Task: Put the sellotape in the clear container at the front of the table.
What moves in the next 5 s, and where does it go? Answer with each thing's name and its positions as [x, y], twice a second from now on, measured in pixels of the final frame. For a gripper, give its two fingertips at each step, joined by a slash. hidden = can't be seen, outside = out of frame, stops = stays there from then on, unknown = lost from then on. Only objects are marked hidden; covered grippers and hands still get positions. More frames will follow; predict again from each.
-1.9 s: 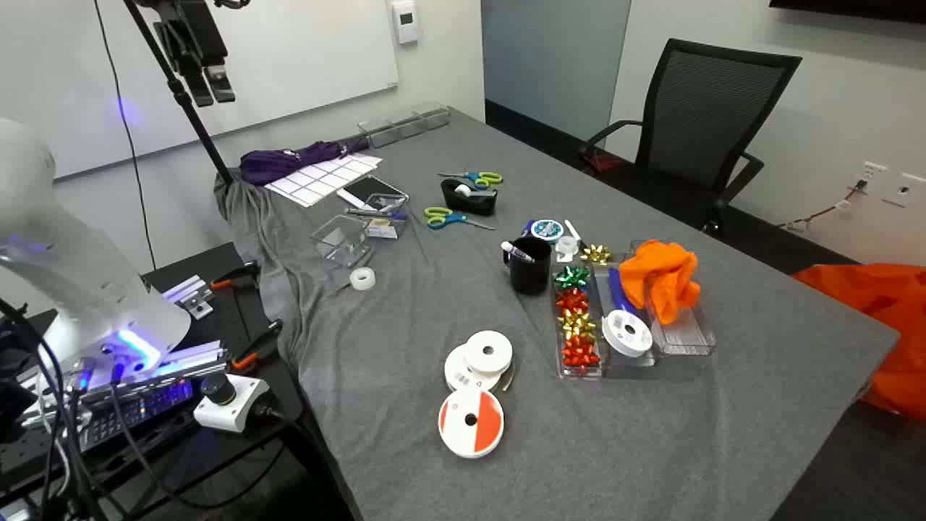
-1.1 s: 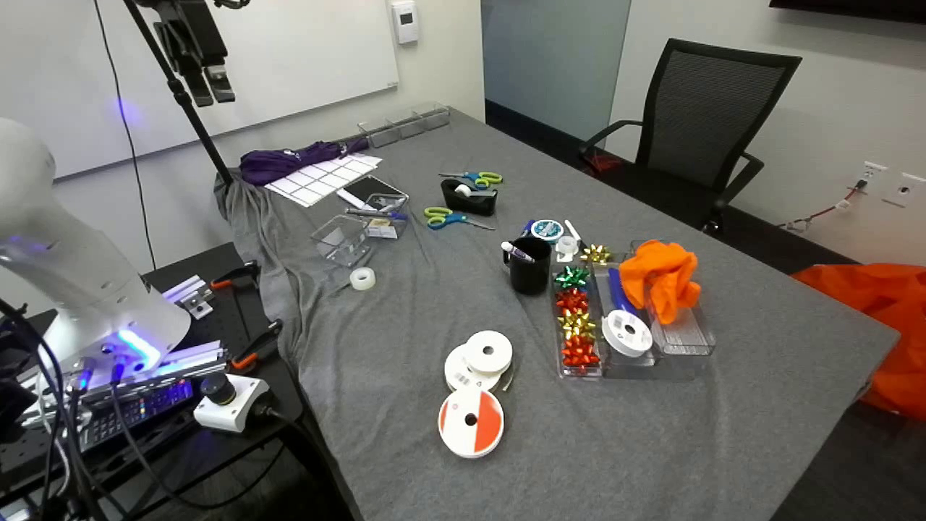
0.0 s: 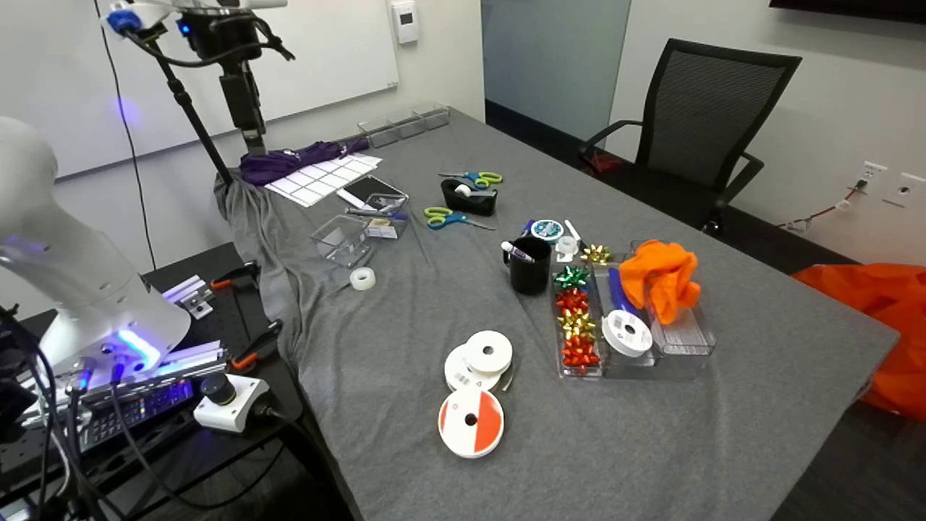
gripper: [261, 151]/[259, 133] [295, 180]/[306, 147] [324, 191]/[343, 159] [325, 189]/[345, 157] [336, 226]/[362, 199] [344, 273]/[372, 249] [349, 290]/[376, 266] [354, 291]/[380, 267] [362, 289]/[378, 275] [368, 284]/[370, 283] [361, 292]/[371, 281]

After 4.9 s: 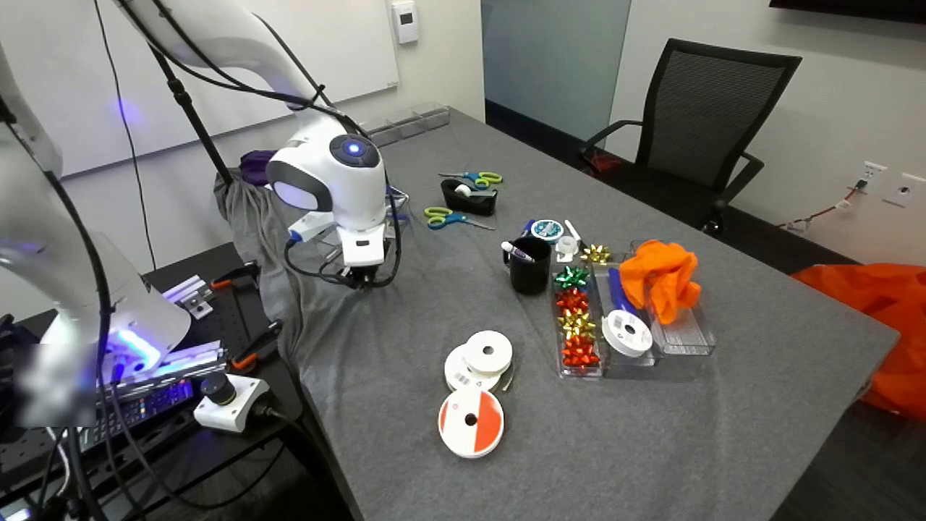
gripper: [362, 290]/[370, 282] [353, 291]/[374, 268] [346, 280]/[371, 254] [345, 281]/[370, 255] [347, 284]/[373, 259] [357, 283]/[374, 268] [357, 283]/[373, 268] [347, 281]/[363, 265] [336, 263]/[352, 247] [332, 250]/[348, 234] [336, 264]/[367, 238]

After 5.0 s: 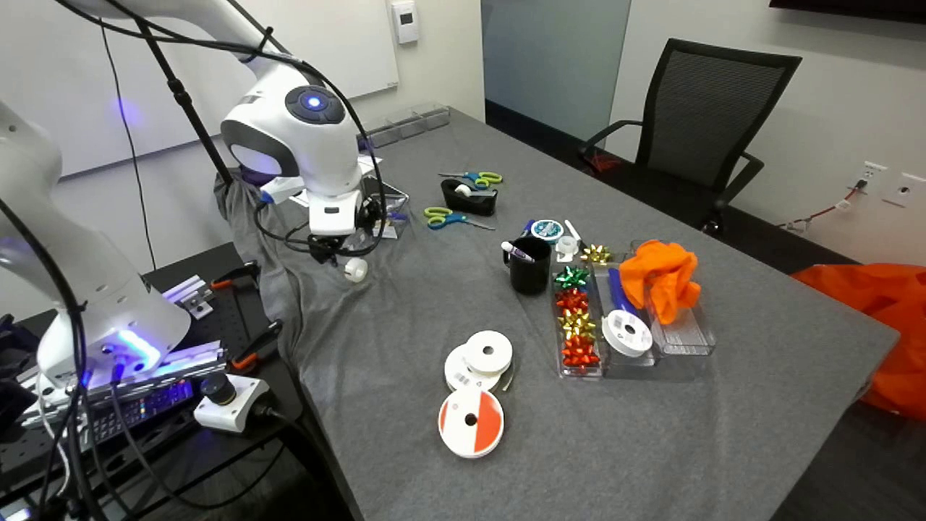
gripper: [336, 264]/[367, 238] [340, 273]/[374, 251] [340, 266]/[377, 248] [342, 256]/[382, 248] [338, 267]/[377, 263] [346, 270]/[370, 269] [357, 271]/[366, 271] [356, 263]/[366, 263] [351, 233]/[360, 234] [332, 209]/[341, 211] [333, 217]/[342, 218]

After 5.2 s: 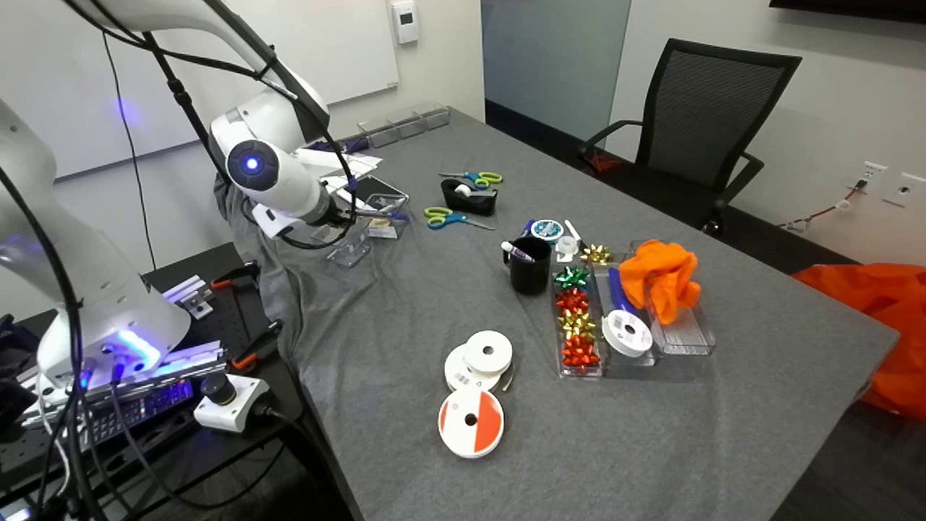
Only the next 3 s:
gripper: [333, 226]/[342, 227] [342, 245]/[351, 246] [347, 243]/[368, 245] [345, 239]/[371, 242] [338, 240]/[372, 242] [346, 243]/[365, 245] [355, 242]/[356, 242]

